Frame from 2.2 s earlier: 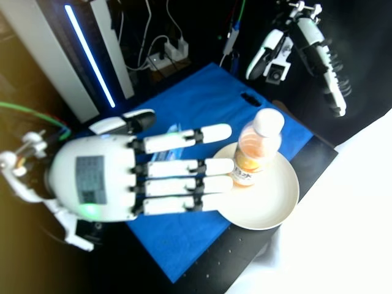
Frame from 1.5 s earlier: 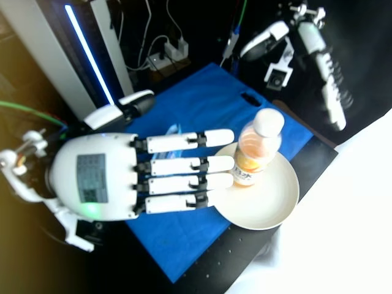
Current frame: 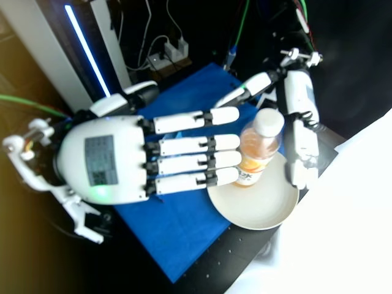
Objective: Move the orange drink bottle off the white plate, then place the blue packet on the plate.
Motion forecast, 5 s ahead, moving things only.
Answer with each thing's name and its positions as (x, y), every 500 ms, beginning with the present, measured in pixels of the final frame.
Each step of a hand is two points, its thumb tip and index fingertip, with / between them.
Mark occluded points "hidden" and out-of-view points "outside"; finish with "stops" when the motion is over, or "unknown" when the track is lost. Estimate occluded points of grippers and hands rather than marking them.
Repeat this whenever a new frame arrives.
orange drink bottle: (257, 149) (256, 143) (256, 138) (253, 116) (244, 90) (235, 90) (226, 91) (220, 91) stops
left robot hand: (157, 88)/(238, 113) (156, 84)/(236, 106) (154, 81)/(234, 98) (154, 79)/(234, 94) (155, 80)/(234, 94) (155, 81)/(233, 91) (154, 81)/(233, 89) (154, 81)/(233, 88) (153, 81)/(232, 86) (153, 80)/(231, 85) (149, 89)/(229, 92)
right robot hand: (216, 107)/(299, 187) (222, 112)/(283, 177) (228, 117)/(267, 167) (230, 102)/(251, 140) (225, 74)/(239, 110) (219, 72)/(231, 110) (213, 70)/(224, 110) (208, 69)/(222, 110) (203, 67)/(228, 112) (198, 66)/(235, 114) (209, 55)/(259, 103)

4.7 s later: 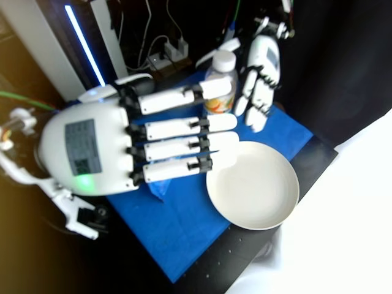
blue packet: (166, 163) (166, 163) (166, 163) (166, 163) (166, 163) (166, 164) (165, 164) (174, 163) (198, 160) (219, 159) (226, 164)
left robot hand: (153, 80)/(231, 85) (147, 95)/(227, 96) (132, 103)/(215, 121) (143, 116)/(209, 142) (147, 131)/(200, 153) (154, 139)/(194, 155) (160, 146)/(189, 157) (173, 148)/(195, 155) (196, 142)/(220, 145) (216, 138)/(240, 139) (226, 145)/(248, 150)
right robot hand: (197, 65)/(237, 115) (217, 48)/(274, 95) (224, 47)/(290, 86) (222, 48)/(285, 89) (222, 48)/(285, 91) (220, 48)/(282, 91) (218, 49)/(280, 92) (218, 49)/(278, 93) (220, 49)/(279, 95) (221, 50)/(279, 96) (218, 50)/(276, 96)

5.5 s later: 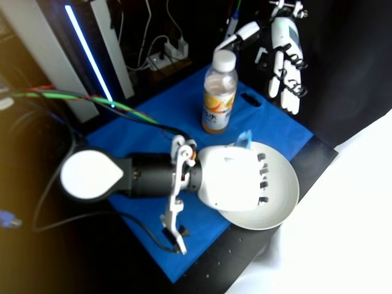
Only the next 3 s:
blue packet: (234, 170) (235, 172) (236, 175) (229, 174) hidden hidden (227, 174)
left robot hand: (236, 151)/(256, 160) (237, 153)/(257, 162) (235, 148)/(263, 161) (219, 143)/(292, 158) (211, 129)/(322, 140) (202, 120)/(323, 124) (192, 114)/(317, 110)
right robot hand: (215, 50)/(272, 96) (215, 50)/(273, 94) (214, 50)/(273, 94) (213, 49)/(273, 94) (222, 49)/(287, 94) (229, 49)/(296, 89) (234, 50)/(304, 83)

